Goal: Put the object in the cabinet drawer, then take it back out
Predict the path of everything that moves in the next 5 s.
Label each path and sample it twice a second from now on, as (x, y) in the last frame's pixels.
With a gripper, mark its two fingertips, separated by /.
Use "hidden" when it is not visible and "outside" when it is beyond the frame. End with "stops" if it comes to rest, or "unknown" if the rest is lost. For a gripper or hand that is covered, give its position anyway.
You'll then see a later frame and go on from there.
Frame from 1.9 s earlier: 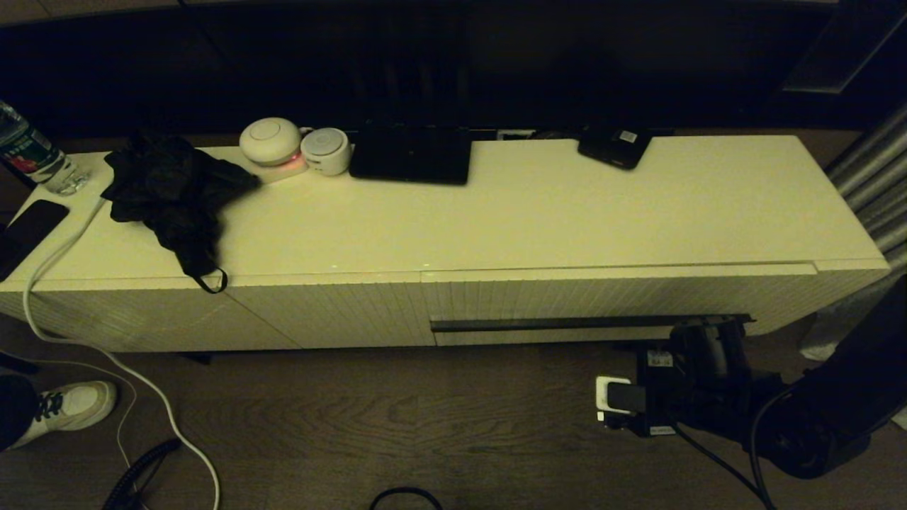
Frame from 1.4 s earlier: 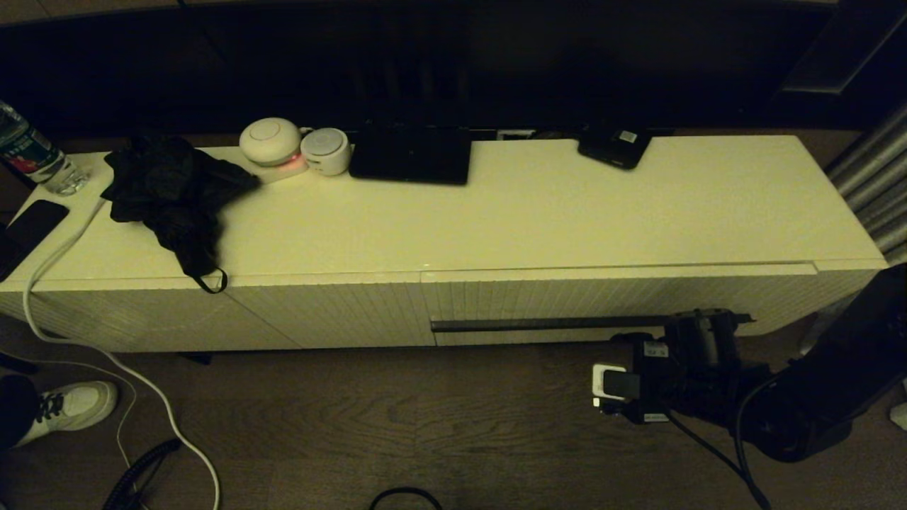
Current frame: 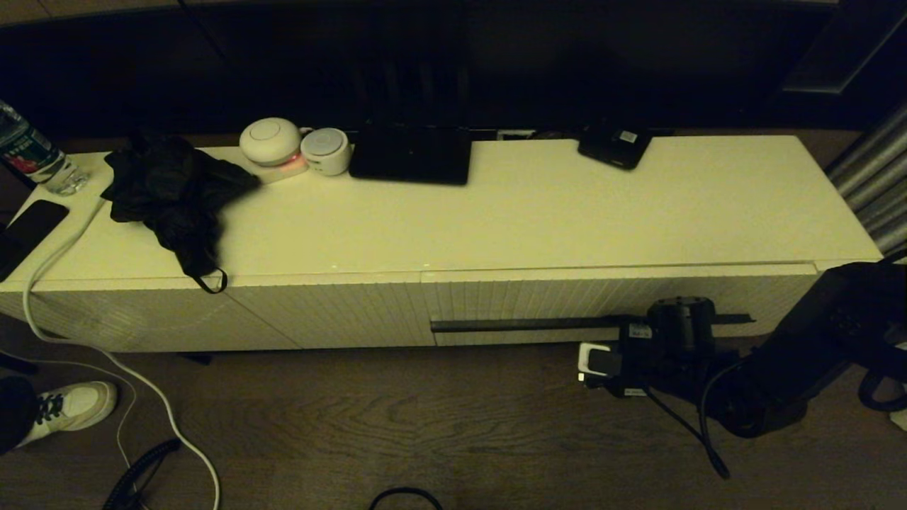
white cabinet drawer: (612, 296) (612, 296) (612, 296) (613, 297) (614, 300) (616, 307) (617, 314) stops
clear plastic bottle with blue-white label: hidden hidden hidden hidden hidden hidden (592, 305) (590, 297) (586, 287) stops
robot's right gripper: (597, 376)/(603, 319) (596, 378)/(603, 321) (598, 379)/(605, 323) (598, 380)/(604, 324) (603, 396)/(608, 338) (613, 429)/(614, 366) (619, 436)/(619, 365) (683, 399)/(685, 360) (704, 342)/(705, 340) (664, 320)/(664, 319) (634, 306)/(635, 305)

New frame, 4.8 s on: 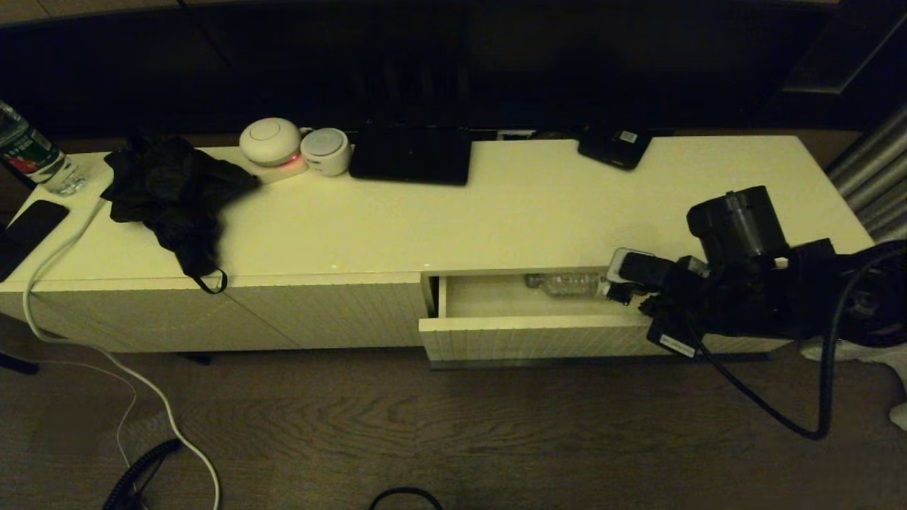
white cabinet drawer: (618, 316) (618, 317) (621, 327) (626, 344) (632, 364) stops
clear plastic bottle with blue-white label: (584, 281) (584, 281) (587, 286) (594, 317) (601, 351) (605, 387) stops
robot's right gripper: (644, 309)/(644, 307) (630, 303)/(631, 302) (634, 332)/(634, 331) (647, 382)/(648, 381) (664, 439)/(664, 437) (659, 427)/(659, 426) (674, 364)/(674, 362) (675, 373)/(675, 372) (674, 400)/(668, 360) (671, 408)/(662, 344) (676, 416)/(659, 344)

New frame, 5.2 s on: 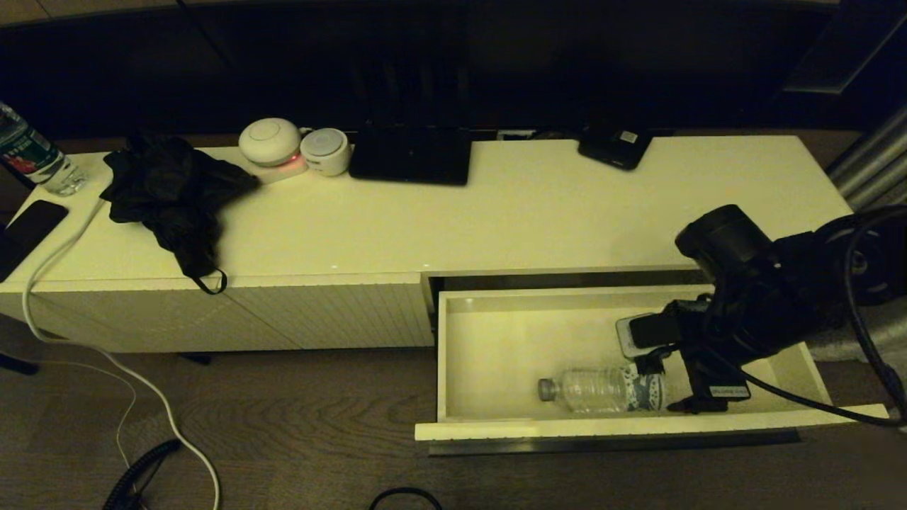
robot's right gripper: (672, 411)/(653, 338) (657, 408)/(640, 338) (651, 414)/(633, 344) (648, 417)/(630, 348) (646, 415)/(629, 347) (644, 412)/(628, 345) (645, 415)/(628, 347) (642, 415)/(626, 348) stops

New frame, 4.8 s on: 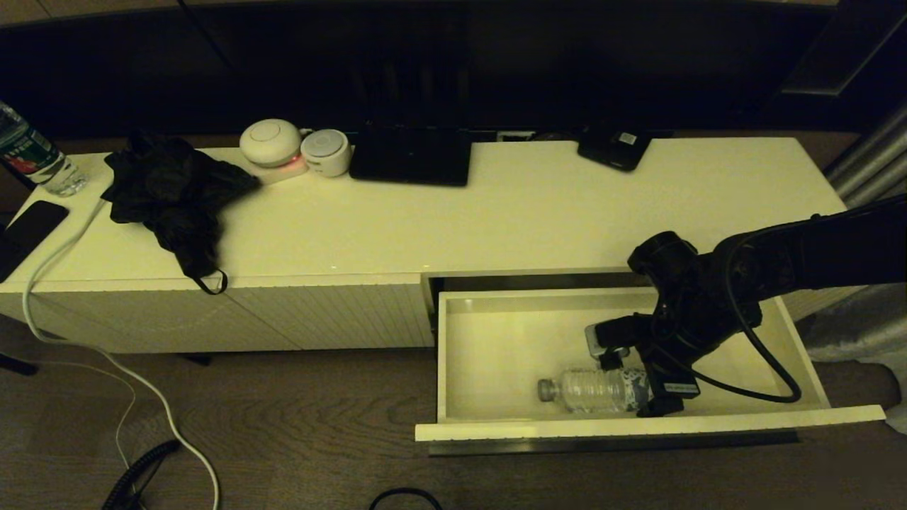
clear plastic bottle with blue-white label: (605, 390) (603, 388) (599, 366) (604, 381) (605, 388) stops
robot's right gripper: (639, 418)/(622, 352) (636, 409)/(621, 345) (631, 397)/(618, 334) (640, 405)/(625, 341) (649, 406)/(632, 340) (656, 415)/(637, 348) (658, 421)/(638, 353) (658, 427)/(638, 359) (658, 429)/(637, 362) (656, 429)/(636, 362) (652, 424)/(634, 359)

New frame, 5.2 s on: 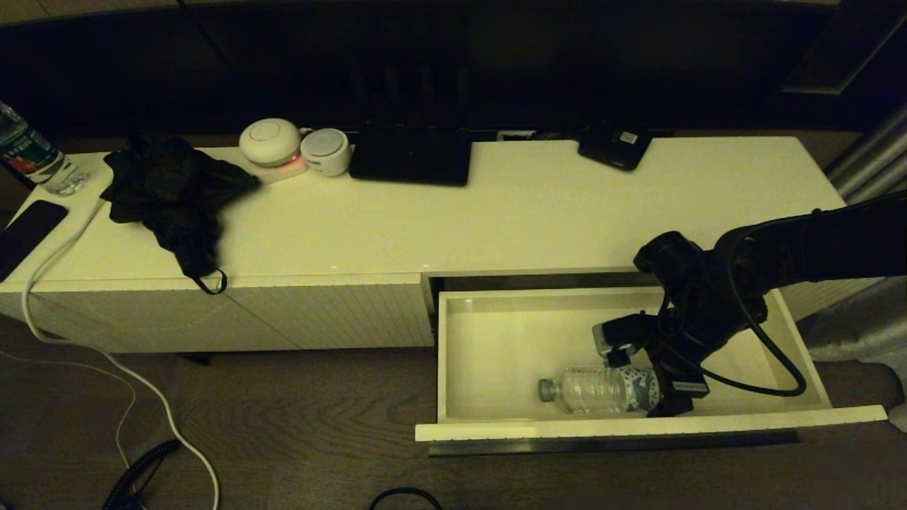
robot's right gripper: (652, 422)/(634, 358) (660, 421)/(642, 355) (657, 410)/(640, 345) (649, 405)/(634, 342) (645, 403)/(631, 341) (647, 410)/(632, 349) (647, 412)/(632, 350) (646, 411)/(631, 349) (644, 412)/(629, 351) (644, 411)/(629, 350) (640, 398)/(630, 360)

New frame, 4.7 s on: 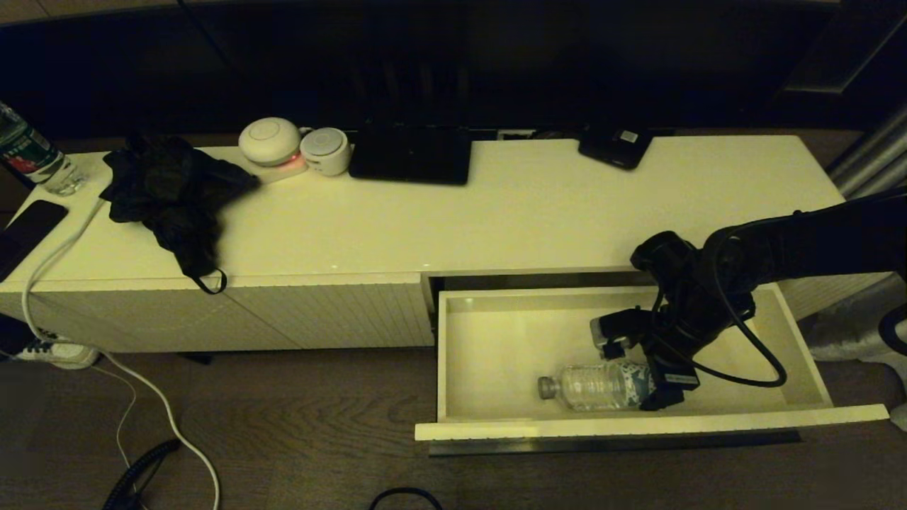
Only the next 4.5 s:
clear plastic bottle with blue-white label: (605, 387) (603, 380) (605, 380) (620, 360) (646, 324) (665, 266) (669, 130) (678, 123) (694, 135) (711, 152)
robot's right gripper: (644, 412)/(629, 350) (639, 395)/(631, 362) (643, 394)/(635, 363) (661, 376)/(654, 343) (687, 346)/(682, 309) (693, 301)/(706, 265) (668, 180)/(705, 166) (662, 166)/(702, 165) (664, 171)/(700, 179) (674, 186)/(706, 199)

